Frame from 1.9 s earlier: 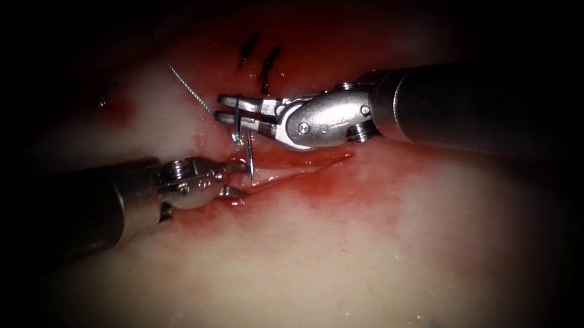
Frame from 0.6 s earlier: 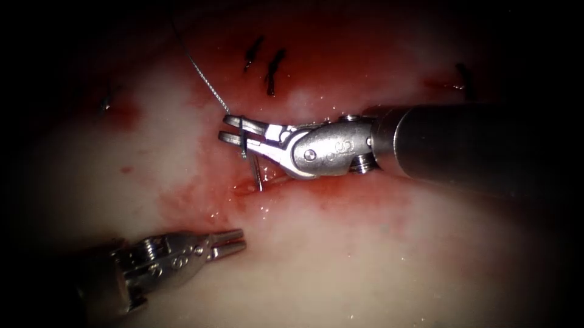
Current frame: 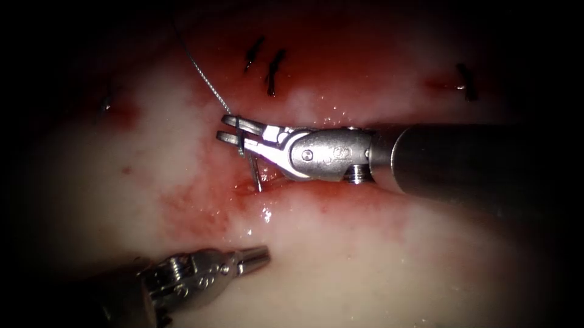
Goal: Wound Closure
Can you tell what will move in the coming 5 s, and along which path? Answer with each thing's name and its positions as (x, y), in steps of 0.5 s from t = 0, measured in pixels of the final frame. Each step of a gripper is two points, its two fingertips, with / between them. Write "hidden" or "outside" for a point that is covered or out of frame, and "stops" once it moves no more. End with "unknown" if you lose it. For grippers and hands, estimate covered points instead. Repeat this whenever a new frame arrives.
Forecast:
curved suture needle: (254, 169) (249, 168) (250, 168) (248, 165) (247, 166) (248, 171) (249, 180) (252, 204) (255, 217) (260, 198) (262, 178)
blue suture thread: (208, 86) (207, 80) (207, 79) (208, 77) (210, 76) (216, 77) (220, 81) (221, 97) (227, 104) (251, 89) (258, 80)
left gripper: (267, 250)/(270, 260) (276, 243)/(277, 253) (276, 236)/(277, 246) (271, 234)/(272, 243) (265, 232)/(266, 241) (257, 231)/(259, 240) (249, 230)/(251, 239) (241, 229)/(243, 238) (234, 226)/(235, 237) (236, 219)/(239, 239) (260, 209)/(265, 250)
right gripper: (222, 118)/(217, 136) (215, 115)/(210, 132) (215, 113)/(210, 130) (214, 108)/(208, 124) (215, 109)/(209, 124) (218, 120)/(212, 132) (220, 134)/(216, 145) (223, 162)/(218, 173) (231, 179)/(224, 194) (270, 157)/(258, 186) (346, 105)/(340, 138)

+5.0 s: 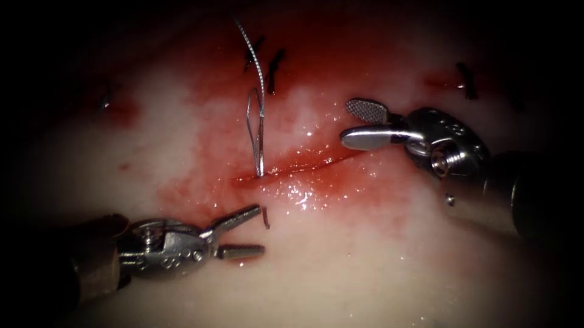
curved suture needle: (262, 178) (263, 175) (265, 177) (259, 193) (257, 246) (248, 284) (232, 288) (198, 278) (162, 274) (151, 275) (134, 259)
blue suture thread: (258, 80) (261, 78) (265, 80) (276, 95) (256, 117) (248, 125) (247, 125) (247, 142) (247, 149) (246, 152) (229, 169)
left gripper: (260, 209)/(265, 250) (276, 188)/(283, 239) (281, 207)/(282, 220) (267, 216)/(269, 231) (265, 267)/(263, 285) (254, 311)/(250, 319) outside outside outside outside outside
right gripper: (346, 105)/(340, 138) (341, 108)/(335, 141) (337, 111)/(329, 146) (329, 133)/(326, 171) (323, 143)/(323, 191) (291, 169)/(296, 224) (257, 181)/(265, 236) (246, 177)/(251, 230) (252, 180)/(255, 234) (248, 191)/(248, 210) (257, 222)/(256, 233)

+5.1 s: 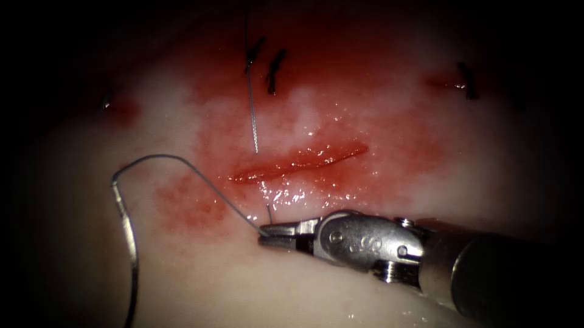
curved suture needle: (130, 255) (94, 261) (24, 214) hidden hidden hidden (44, 161) (14, 150) hidden hidden hidden
blue suture thread: (224, 173) (219, 223) (222, 159) (214, 155) (214, 161) (208, 193) (207, 201) (230, 134) (219, 141) (220, 146) (223, 172)
left gripper: outside outside (23, 284)/(37, 303) outside outside outside (42, 202)/(58, 224) (5, 196)/(22, 214) outside outside outside
right gripper: (259, 230)/(259, 241) (228, 327)/(228, 327) (230, 266)/(233, 316) (264, 200)/(268, 260) (247, 189)/(247, 226) outside outside (203, 280)/(195, 320) (269, 213)/(262, 279) (255, 181)/(249, 238) outside

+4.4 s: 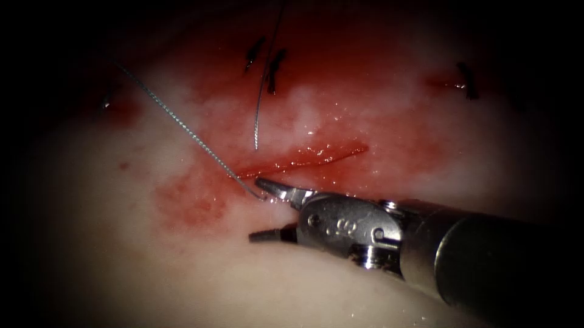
blue suture thread: (219, 141) (222, 167) (225, 193) (228, 219) (218, 206) (207, 194) (208, 171) (209, 188) (224, 215) (243, 143) (245, 118)
left gripper: outside outside outside (18, 185)/(36, 200) (13, 173)/(30, 188) (7, 160)/(24, 176) (4, 153)/(21, 169) (7, 155)/(24, 171) stops
right gripper: (255, 181)/(249, 238) outside outside outside outside outside (265, 178)/(260, 211) (252, 242)/(249, 256) outside (245, 326)/(237, 327) (293, 229)/(282, 286)

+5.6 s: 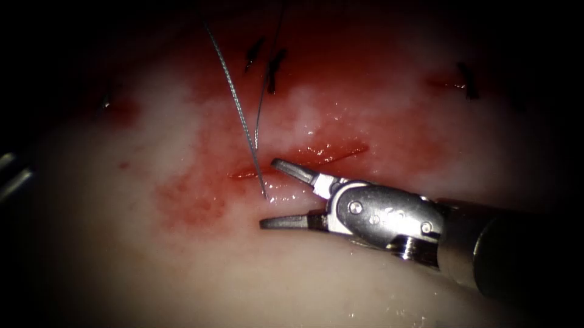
blue suture thread: (245, 118) (249, 118) (246, 136) (227, 178) (209, 212) (246, 223) (260, 200) (264, 187) stops
left gripper: (13, 155)/(31, 170) (12, 156)/(31, 172) (12, 156)/(31, 172) (11, 156)/(29, 171) (10, 156)/(28, 171) (9, 155)/(27, 170) (6, 154)/(25, 170) outside (0, 150)/(5, 164) (114, 159)/(126, 173) (107, 150)/(120, 165)
right gripper: (272, 163)/(260, 223) (264, 177)/(257, 214) (261, 226)/(260, 236) (245, 304)/(245, 313) outside (245, 286)/(246, 327) (331, 210)/(332, 275) (440, 187)/(434, 258) (358, 169)/(354, 233) (274, 176)/(273, 232) (264, 180)/(263, 227)

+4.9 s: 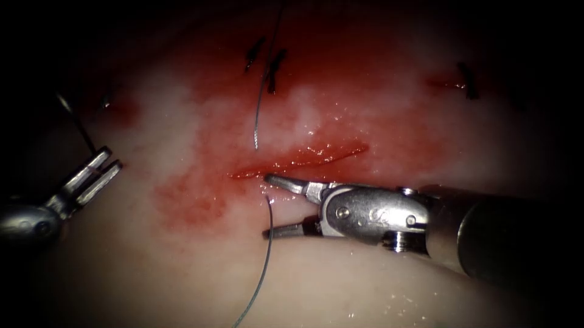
curved suture needle: (81, 130) (84, 132) (82, 132) (81, 132) (78, 132) (74, 130) (72, 129) stops
blue suture thread: (264, 187) (260, 196) (260, 194) (260, 191) (261, 190) (263, 192) (260, 195) (254, 201) (259, 200) (264, 182) (263, 181)
left gripper: (107, 149)/(120, 164) (110, 152)/(123, 167) (108, 152)/(121, 167) (107, 152)/(119, 167) (104, 152)/(117, 167) (101, 151)/(113, 166) (97, 150)/(110, 165) stops
right gripper: (265, 178)/(263, 234) (263, 188)/(262, 200) (258, 179)/(256, 208) (254, 170)/(250, 215) (250, 169)/(246, 218) (251, 193)/(250, 209) (248, 197)/(248, 211) (248, 216)/(247, 228) (261, 262)/(261, 272) (281, 327)/(281, 327) outside

